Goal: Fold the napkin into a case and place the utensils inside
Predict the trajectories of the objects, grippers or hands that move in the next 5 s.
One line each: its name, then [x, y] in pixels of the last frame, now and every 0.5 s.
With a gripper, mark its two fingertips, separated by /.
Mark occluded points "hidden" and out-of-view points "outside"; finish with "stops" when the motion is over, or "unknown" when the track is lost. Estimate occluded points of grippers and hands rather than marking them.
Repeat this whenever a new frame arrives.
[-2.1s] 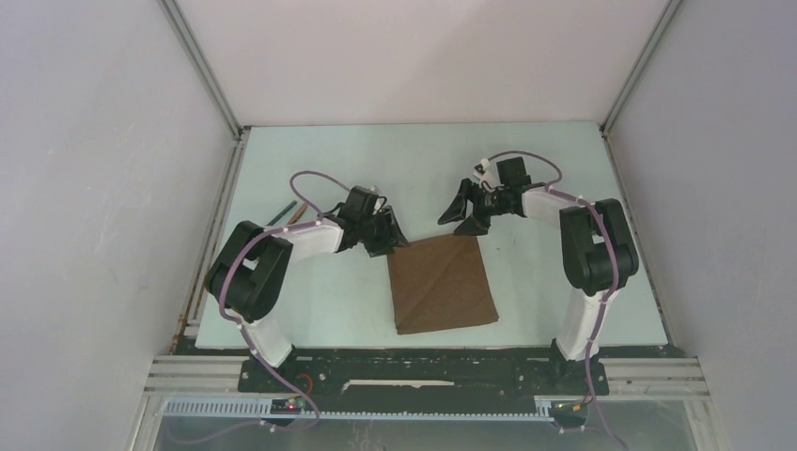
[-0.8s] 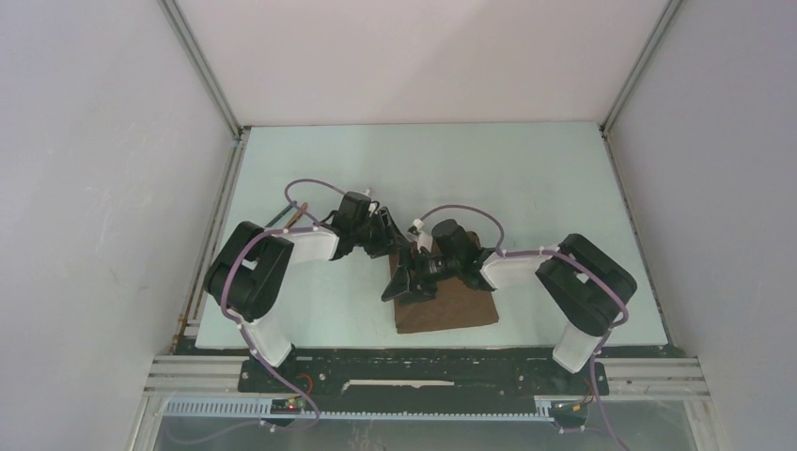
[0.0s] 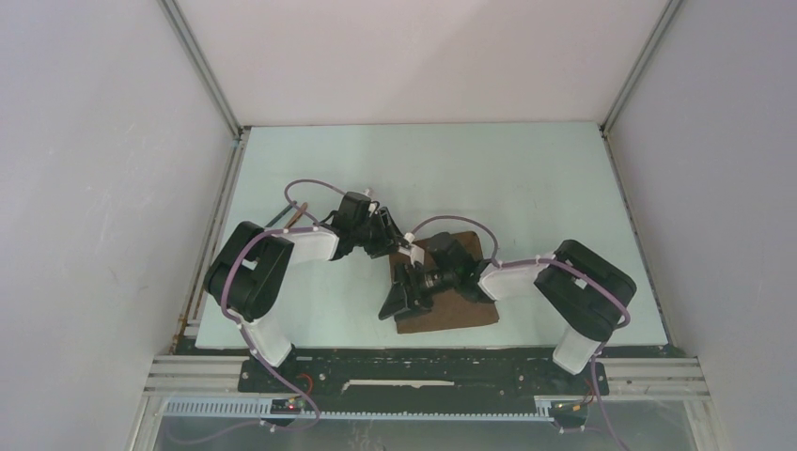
robot's left gripper: [396, 250]/[408, 244] [396, 250]/[408, 244] [395, 251]/[410, 243] [393, 287]/[399, 285] [403, 319]/[407, 319] [405, 322]/[408, 322] [405, 323]/[408, 322] [400, 323]/[404, 323] [343, 265]/[362, 262] [306, 269]/[327, 263] [298, 272]/[319, 265]
robot's right gripper: [379, 316]/[393, 318] [379, 326]/[394, 327] [389, 307]/[404, 309] [434, 260]/[446, 269] [406, 284]/[416, 294] [409, 279]/[418, 289] [431, 253]/[440, 263] [446, 228]/[458, 239] [435, 283]/[461, 281] [383, 317]/[396, 314] [389, 325]/[401, 322]

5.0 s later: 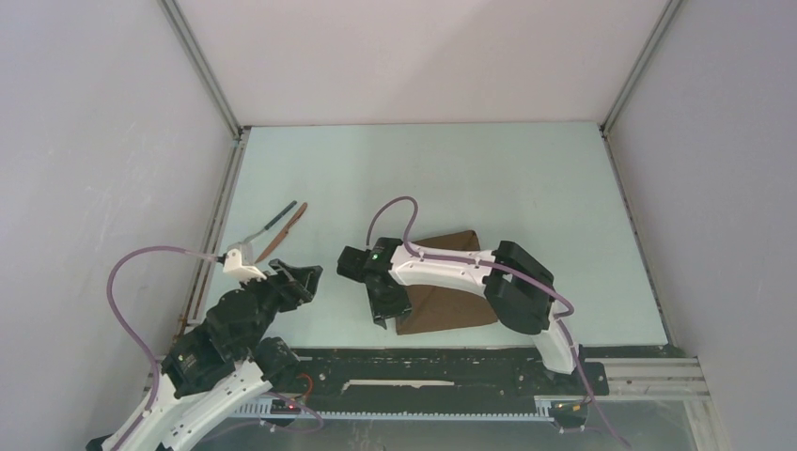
brown cloth napkin: [441, 283] [441, 283] [441, 283] [441, 282] [441, 282] [439, 283] [439, 283] [438, 283] [436, 282] [355, 271] [331, 286]
robot's left gripper: [298, 272]/[319, 265] [297, 272]/[319, 265] [296, 272]/[318, 265] [297, 272]/[319, 265] [312, 281]/[336, 270] [351, 283]/[367, 263] [378, 272]/[386, 255] [390, 267]/[393, 259] [389, 255]/[389, 255] [347, 238]/[347, 238] [333, 233]/[333, 233]
robot's right gripper: [388, 325]/[401, 322] [393, 324]/[403, 322] [399, 326]/[409, 323] [406, 325]/[408, 325] [408, 322]/[408, 322] [406, 317]/[406, 317] [405, 314]/[405, 314] [405, 311]/[405, 311] [403, 313]/[403, 313] [360, 317]/[360, 317] [343, 316]/[343, 316]

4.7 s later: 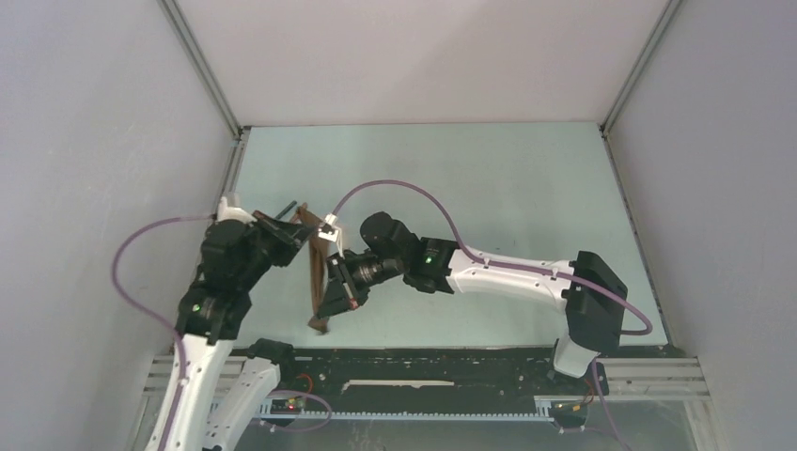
brown cloth napkin: [319, 267] [340, 300] [350, 300] [361, 300] [370, 300] stops
robot's left gripper: [314, 225]/[314, 225] [363, 259]/[363, 259] [400, 251]/[409, 248] [390, 255]/[408, 251] [414, 322]/[426, 322] [414, 333]/[424, 334] [415, 331]/[423, 332] [410, 332]/[417, 333] [417, 330]/[424, 331] [416, 333]/[421, 333] [417, 333]/[417, 333]
robot's right gripper: [318, 318]/[318, 318] [387, 323]/[387, 323] [416, 329]/[418, 329] [427, 311]/[439, 313] [421, 320]/[427, 321] [425, 331]/[428, 332] stops

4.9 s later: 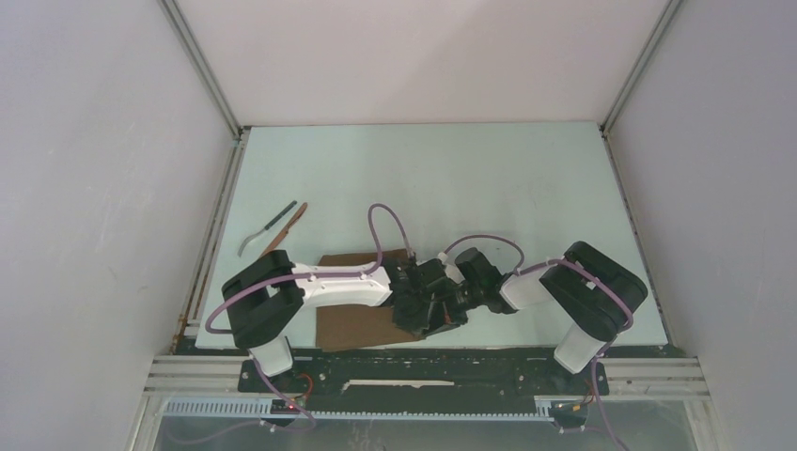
brown cloth napkin: [369, 300] [370, 299] [371, 299] [371, 299] [371, 299] [371, 299] [372, 299] [381, 289] [397, 274] stops
robot's left gripper: [417, 333]/[417, 333] [426, 330]/[426, 330] [418, 327]/[427, 329] [371, 287]/[392, 284] [338, 274]/[357, 263] [336, 269]/[354, 258] [334, 270]/[353, 260] [342, 266]/[358, 256] [359, 247]/[369, 237] [358, 238]/[366, 228] [352, 231]/[364, 220]
robot's right gripper: [423, 333]/[423, 333] [423, 332]/[423, 332] [426, 331]/[428, 331] [422, 326]/[434, 328] [420, 326]/[423, 327] [408, 266]/[424, 270] [411, 256]/[413, 257] [422, 246]/[422, 246] [430, 223]/[444, 224] [427, 275]/[438, 278] [430, 286]/[440, 289]

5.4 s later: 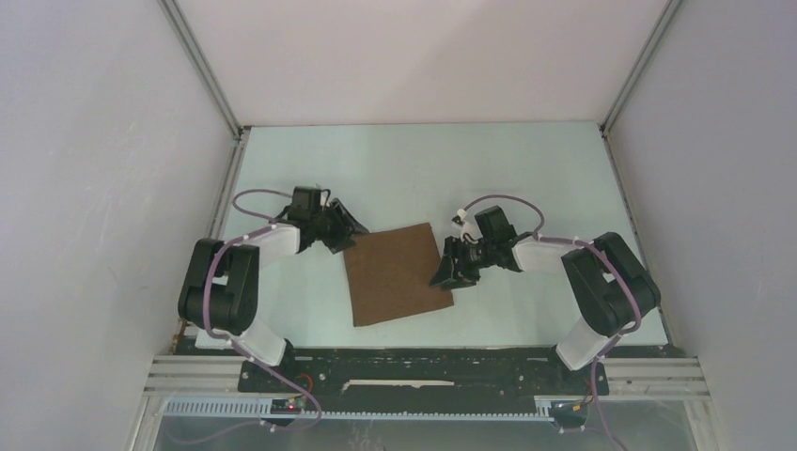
brown cloth napkin: [396, 274] [396, 271] [396, 270] [404, 271] [421, 277] [421, 277] [421, 277] [422, 276] [422, 275] stops
robot's left gripper: [355, 242]/[367, 231] [353, 241]/[365, 230] [354, 240]/[366, 228] [346, 238]/[360, 227] [338, 243]/[354, 233] [309, 239]/[329, 227] [299, 244]/[320, 233] [302, 250]/[324, 241] [301, 251]/[323, 242] [314, 254]/[338, 243] [355, 256]/[372, 240]
robot's right gripper: [430, 284]/[440, 287] [431, 290]/[441, 292] [430, 293]/[441, 295] [437, 293]/[450, 295] [435, 278]/[456, 274] [384, 318]/[403, 311] [381, 324]/[398, 317] [386, 327]/[400, 321] [396, 321]/[396, 321] [392, 305]/[392, 305] [403, 302]/[403, 302]

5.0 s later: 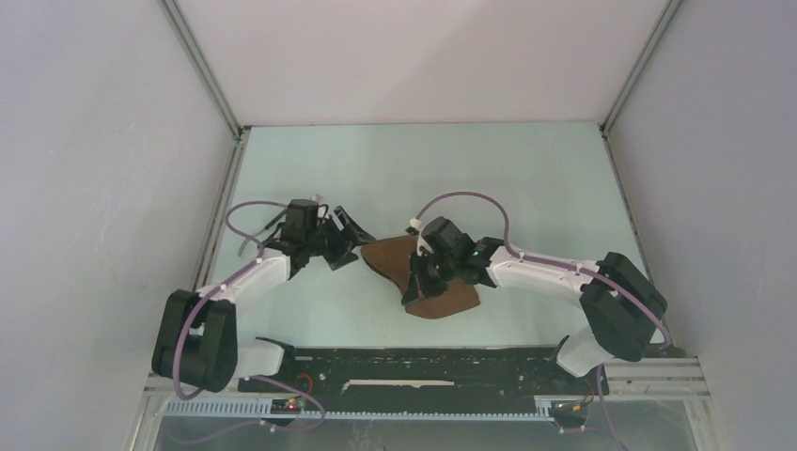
robot's left gripper: [357, 256]/[374, 240] [360, 263]/[373, 244] [371, 252]/[375, 247] [394, 238]/[394, 238] [415, 238]/[415, 238] [421, 238]/[421, 238] [426, 238]/[426, 238] [429, 242]/[429, 242] [430, 242]/[430, 242] [426, 238]/[442, 229] [429, 228]/[429, 228]
robot's right gripper: [405, 301]/[405, 301] [416, 295]/[416, 295] [417, 296]/[417, 296] [430, 304]/[430, 304] [436, 310]/[436, 310] [437, 310]/[437, 310] [440, 309]/[440, 309] [445, 309]/[455, 310] [419, 286]/[433, 287] [419, 283]/[425, 286] [420, 282]/[426, 285]

